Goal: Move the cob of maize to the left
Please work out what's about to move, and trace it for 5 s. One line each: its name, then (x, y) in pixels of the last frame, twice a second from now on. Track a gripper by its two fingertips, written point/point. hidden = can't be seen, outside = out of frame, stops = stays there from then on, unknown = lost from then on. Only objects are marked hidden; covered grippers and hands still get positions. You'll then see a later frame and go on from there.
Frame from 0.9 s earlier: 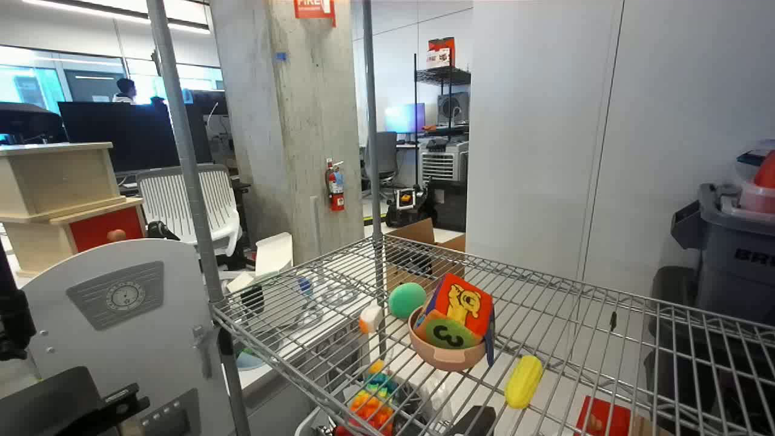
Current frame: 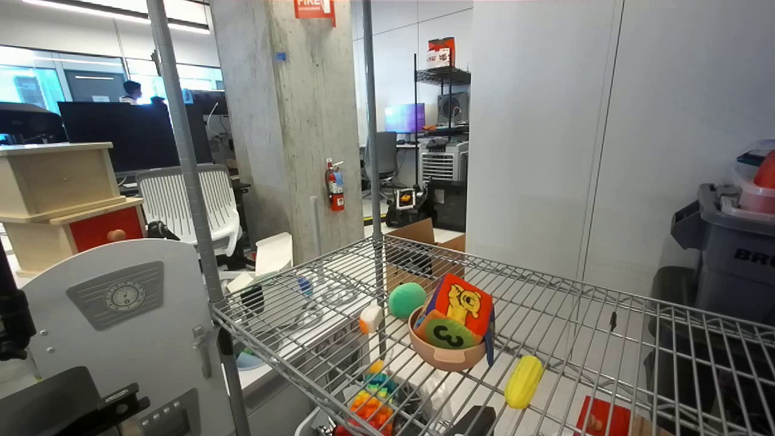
yellow toy maize cob: (523, 381) (523, 381) (523, 381) (523, 381) (523, 381) (523, 381) (523, 377) (524, 376) (521, 365) (563, 303) (481, 225)
gripper: outside outside outside (507, 194)/(425, 158) (597, 312)/(520, 263) (605, 387)/(539, 336) (543, 385)/(496, 345) (544, 394)/(507, 363) (531, 377)/(515, 364) (585, 326)/(566, 315) (507, 226)/(493, 221)

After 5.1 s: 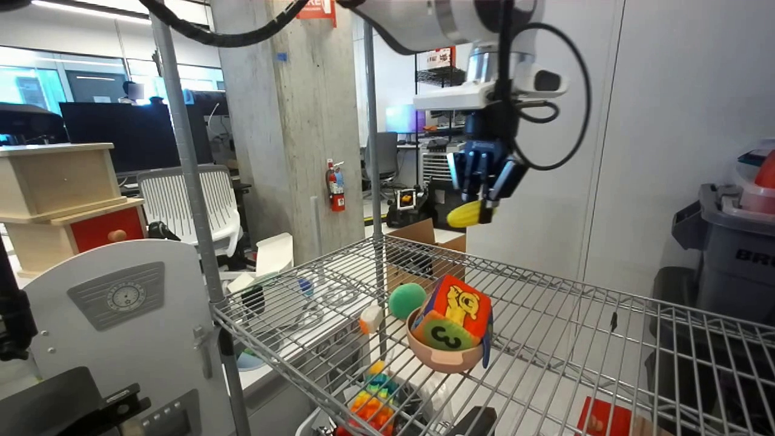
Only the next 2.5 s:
yellow toy maize cob: (469, 214) (378, 258) (333, 294) (323, 310) stops
gripper: (488, 223)/(475, 219) (381, 254)/(371, 250) (338, 312)/(328, 310) (344, 325)/(322, 320) (345, 325)/(321, 320) (339, 322)/(313, 317)

